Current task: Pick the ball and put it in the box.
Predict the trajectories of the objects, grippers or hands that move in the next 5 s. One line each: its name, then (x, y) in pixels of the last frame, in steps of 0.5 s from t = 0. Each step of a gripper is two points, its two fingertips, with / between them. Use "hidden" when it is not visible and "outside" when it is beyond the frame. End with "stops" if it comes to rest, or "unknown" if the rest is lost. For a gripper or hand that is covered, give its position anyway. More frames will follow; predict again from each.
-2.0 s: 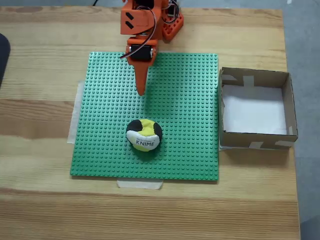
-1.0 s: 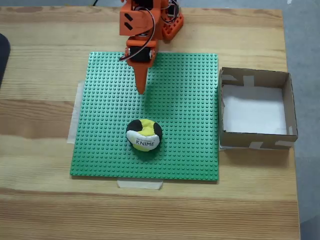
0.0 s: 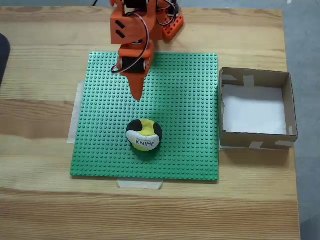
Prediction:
yellow, black and white ball: (144, 135) (144, 135) (144, 135) (144, 135) (144, 135) (144, 135) (144, 135) (144, 136) (145, 136) (144, 133) (144, 127)
orange robot gripper: (138, 100)/(138, 98) (136, 107)/(137, 105) (136, 115)/(137, 113) (135, 124)/(137, 121) (137, 140)/(139, 120) (138, 146)/(142, 122) (140, 146)/(143, 124) (142, 146)/(144, 125) (143, 145)/(145, 126) (143, 137)/(144, 126) (142, 128)/(143, 123)

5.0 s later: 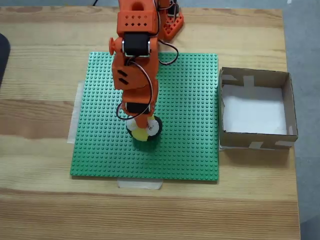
yellow, black and white ball: (144, 127) (143, 119) (172, 107) (213, 90) (243, 75) (254, 75) (263, 84) (269, 91) (265, 96) (262, 102) (259, 107)
orange robot gripper: (142, 128)/(143, 123) (142, 120)/(143, 117) (172, 108)/(172, 106) (214, 90)/(212, 90) (244, 74)/(241, 76) (257, 75)/(252, 76) (267, 84)/(261, 83) (273, 89)/(267, 87) (273, 92)/(265, 87) (273, 94)/(263, 87) (269, 94)/(259, 86)

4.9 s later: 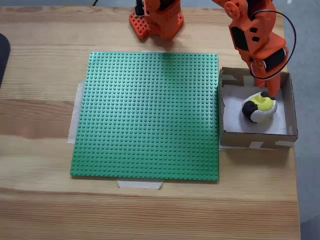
orange robot gripper: (273, 96)/(262, 87) (257, 88)/(250, 83) (242, 81)/(239, 79) (203, 82)/(202, 82) (162, 84)/(162, 84) (148, 82)/(149, 82) (144, 86)/(144, 86) (142, 92)/(142, 91) (143, 95)/(144, 94) stops

